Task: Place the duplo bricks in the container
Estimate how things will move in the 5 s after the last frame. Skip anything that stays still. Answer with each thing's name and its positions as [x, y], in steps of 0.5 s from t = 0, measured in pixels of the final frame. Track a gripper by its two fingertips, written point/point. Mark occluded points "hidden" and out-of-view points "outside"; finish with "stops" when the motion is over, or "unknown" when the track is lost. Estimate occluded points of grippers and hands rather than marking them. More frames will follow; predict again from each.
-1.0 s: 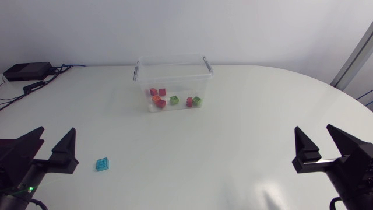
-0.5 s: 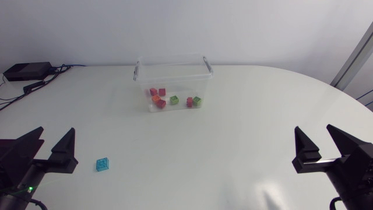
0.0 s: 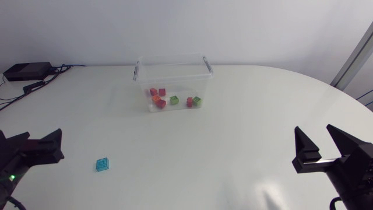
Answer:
translucent blue duplo brick: [102, 164] [102, 164] [102, 164] [102, 164] [102, 152] [102, 122] [118, 106] [145, 99] [167, 94] stops
robot's left gripper: [32, 136]/[66, 133] [53, 152]/[83, 150] [82, 163]/[110, 161] [87, 171]/[113, 168] [97, 168]/[108, 167] [95, 156]/[104, 155] [128, 72]/[137, 72] [148, 69]/[164, 70] [130, 61]/[153, 62] [91, 49]/[120, 51] [58, 93]/[92, 97]

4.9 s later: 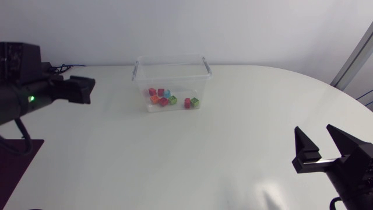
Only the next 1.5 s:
robot's left gripper: [65, 82]/[98, 86] [52, 114]/[85, 119] [49, 126]/[82, 129] unknown

